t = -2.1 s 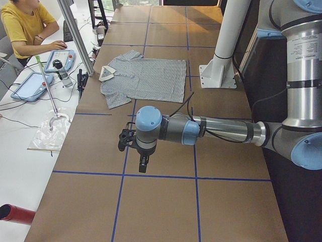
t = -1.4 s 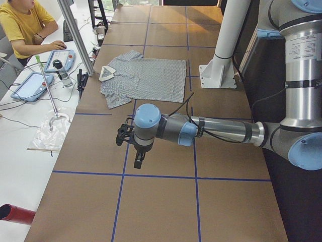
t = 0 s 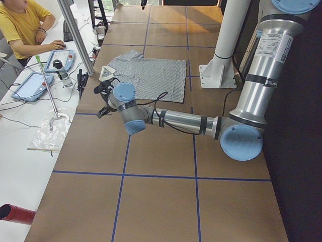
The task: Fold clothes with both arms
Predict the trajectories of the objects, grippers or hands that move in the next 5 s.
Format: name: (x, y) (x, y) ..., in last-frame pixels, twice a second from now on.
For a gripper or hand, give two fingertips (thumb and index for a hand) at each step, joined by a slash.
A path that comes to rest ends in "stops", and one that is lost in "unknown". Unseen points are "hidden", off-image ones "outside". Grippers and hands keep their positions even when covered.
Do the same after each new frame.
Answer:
robot's left gripper: (101, 115)/(114, 106) (105, 108)/(117, 99) stops
robot's right gripper: (144, 11)/(143, 8) (132, 33)/(133, 29) (129, 46)/(131, 43) (130, 49)/(131, 46) (132, 51)/(133, 48) (132, 52)/(134, 49) (133, 51)/(133, 51) (132, 50)/(132, 50) (130, 52)/(130, 52) (126, 58)/(126, 58) (125, 61)/(125, 61)

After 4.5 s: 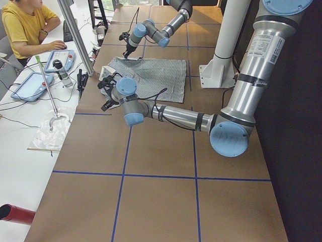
hand on the left: (40, 42)/(38, 45) (40, 42)/(38, 45) (40, 42)/(38, 45) (40, 42)/(37, 45) (39, 40)/(36, 42) (36, 19)/(34, 18) (34, 4)/(32, 1) (34, 4)/(32, 1) (34, 4)/(32, 1) (34, 6)/(31, 3) (32, 11)/(29, 10)
robot's left gripper: (106, 108)/(117, 98) (106, 108)/(117, 98) (106, 108)/(117, 99) (107, 104)/(117, 95) (110, 104)/(115, 94) (105, 107)/(108, 100) (105, 107)/(108, 100) (108, 108)/(110, 102) stops
robot's right gripper: (126, 58)/(126, 58) (125, 61)/(125, 61) (123, 62)/(127, 59) (119, 58)/(125, 51) (121, 46)/(124, 40) (124, 41)/(126, 35) stops

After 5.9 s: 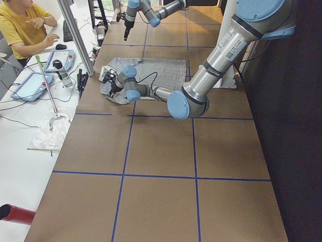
hand on the left: (30, 20)/(26, 22) (31, 34)/(27, 36) (32, 43)/(29, 45) (32, 31)/(30, 31) (33, 19)/(31, 18) (33, 18)/(31, 18) (33, 30)/(31, 31) (33, 41)/(30, 44) (33, 47)/(30, 51) stops
hand on the right: (54, 36)/(59, 37) (58, 41)/(63, 42) (60, 42)/(64, 43) (51, 31)/(52, 30) (43, 20)/(41, 18) (34, 13)/(30, 10) (25, 9)/(20, 7) (16, 6)/(11, 4) (11, 4)/(6, 2) stops
robot's left gripper: (109, 95)/(109, 95) (117, 80)/(117, 80) (121, 79)/(121, 78) (123, 76)/(126, 71) (133, 84)/(137, 75) (150, 97)/(154, 87) (173, 103)/(173, 94) (179, 103)/(179, 98) (179, 103)/(179, 99) stops
robot's right gripper: (126, 41)/(128, 35) (126, 41)/(128, 35) (126, 41)/(128, 35) (128, 42)/(130, 36) (147, 51)/(149, 46) (176, 59)/(178, 55) (183, 60)/(184, 55) stops

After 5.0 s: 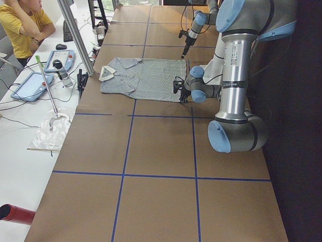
striped polo shirt: (144, 79) (144, 79) (144, 79) (144, 79) (145, 79) (146, 77) (147, 76) (155, 73) (154, 74) (150, 76) (147, 77)
hand on the right: (9, 2)/(5, 0) (31, 19)/(31, 19) (53, 37)/(57, 38) (61, 44)/(67, 46) stops
robot's left gripper: (181, 103)/(180, 100) (181, 101)/(181, 101) (181, 100)/(181, 100) (181, 98)/(181, 98) (181, 98)/(181, 98) (181, 98)/(181, 98) (182, 93)/(182, 93) (193, 73)/(193, 73) (191, 68)/(191, 68) (165, 68)/(165, 68) (142, 74)/(142, 73)
robot's right gripper: (182, 59)/(184, 54) (182, 59)/(184, 54) (182, 62)/(184, 57) (182, 63)/(184, 59) (183, 64)/(185, 60) (184, 62)/(184, 62) (184, 58)/(184, 57) (191, 40)/(191, 40) (190, 37)/(190, 37) (171, 36)/(171, 36) (153, 40)/(153, 40)

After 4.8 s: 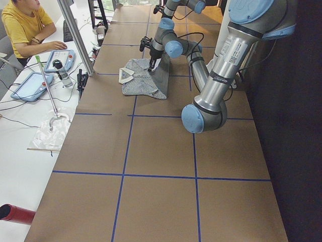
striped polo shirt: (147, 77) (146, 77) (144, 78) (144, 78) (144, 78) (144, 78) (144, 78) (144, 78) (144, 78) (142, 80) (139, 83)
hand on the right: (61, 44)/(67, 46) (61, 44)/(67, 46) (61, 44)/(67, 46) (61, 44)/(67, 46) (61, 44)/(67, 45) (47, 27)/(48, 27) (29, 6)/(24, 3) (44, 20)/(43, 19) (58, 34)/(62, 34) (65, 41)/(70, 42) (66, 42)/(71, 43)
robot's left gripper: (150, 71)/(150, 71) (132, 80)/(132, 79) (123, 91)/(123, 91) (123, 94)/(123, 93) (128, 95)/(133, 87) (144, 97)/(148, 87) (154, 101)/(156, 94) (157, 100)/(158, 95) (159, 99)/(160, 96) (161, 98)/(161, 97) (153, 102)/(153, 102)
robot's right gripper: (160, 36)/(160, 36) (143, 47)/(143, 47) (135, 54)/(135, 54) (136, 56)/(137, 55) (136, 56)/(139, 51) (142, 51)/(144, 45) stops

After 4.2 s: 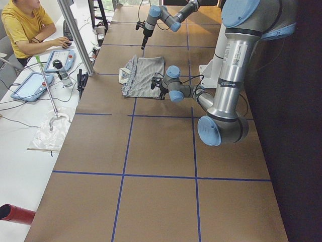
striped polo shirt: (144, 78) (141, 81) (137, 84) (134, 87) (132, 89) (130, 91) (130, 91) (130, 91) (130, 91) (131, 90) (132, 89)
robot's left gripper: (160, 99)/(160, 96) (161, 98)/(161, 98) (141, 106)/(141, 106) (108, 108)/(108, 107) (96, 112)/(98, 109) (95, 112)/(102, 105) (95, 112)/(103, 104) (96, 111)/(103, 103) stops
robot's right gripper: (143, 50)/(144, 44) (142, 50)/(144, 44) (143, 50)/(145, 45) (142, 50)/(144, 45) (142, 51)/(144, 45) (137, 58)/(140, 55) (136, 69)/(140, 66) (140, 73)/(143, 70) (142, 74)/(145, 71) (143, 73)/(144, 73) (147, 68)/(147, 68)

